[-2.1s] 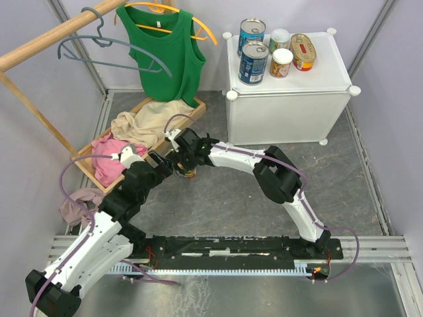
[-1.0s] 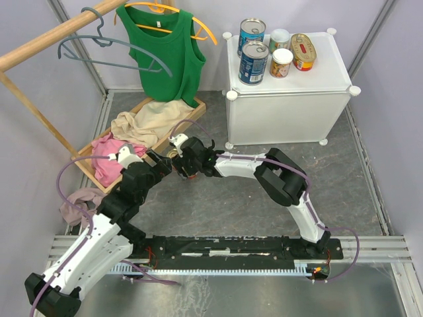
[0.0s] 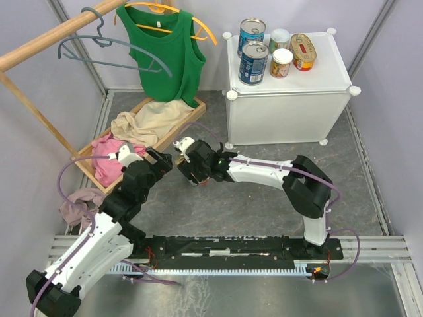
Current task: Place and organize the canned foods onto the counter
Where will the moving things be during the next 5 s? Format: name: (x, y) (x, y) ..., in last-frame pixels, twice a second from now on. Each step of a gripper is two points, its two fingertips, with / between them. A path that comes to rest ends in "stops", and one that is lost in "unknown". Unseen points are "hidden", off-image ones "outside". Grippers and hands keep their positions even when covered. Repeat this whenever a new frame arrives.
oval gold tin with red and yellow label: (192, 170) (194, 169) (202, 158) (222, 130) (271, 80) (312, 56) (331, 54) (334, 55) (329, 54) stops
robot's left gripper: (152, 166)/(168, 155) (153, 163)/(169, 151) (152, 161)/(168, 149) (153, 161)/(168, 149) (155, 160)/(171, 148) (157, 154)/(174, 142) (160, 144)/(178, 132) (163, 144)/(181, 132) (167, 140)/(185, 129) (170, 139)/(188, 129) (171, 138)/(189, 128)
robot's right gripper: (190, 179)/(202, 167) (192, 180)/(204, 167) (200, 174)/(213, 160) (220, 147)/(237, 133) (267, 90)/(290, 83) (306, 63)/(329, 61) (327, 62)/(349, 63) (327, 61)/(347, 63) (320, 58)/(339, 59) (319, 55)/(338, 57) (317, 55)/(338, 57)

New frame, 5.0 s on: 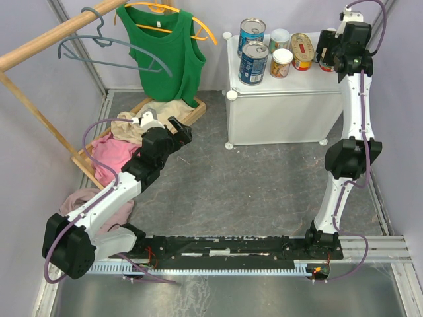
robot's left gripper: (171, 138)/(189, 128) (172, 138)/(190, 128) (172, 136)/(190, 127) (172, 136)/(190, 127) (173, 136)/(191, 127) (175, 137)/(193, 128) (176, 138)/(194, 129) (177, 137)/(194, 128) (177, 136)/(194, 128) (176, 134)/(194, 125) (183, 141)/(200, 134)
robot's right gripper: (317, 55)/(338, 57) (318, 53)/(340, 55) (323, 50)/(344, 53) (327, 54)/(343, 58) (333, 53)/(348, 58) (332, 49)/(343, 53) (328, 46)/(338, 50) (327, 44)/(340, 50) (332, 43)/(349, 50) (325, 70)/(347, 78) (275, 136)/(299, 137)

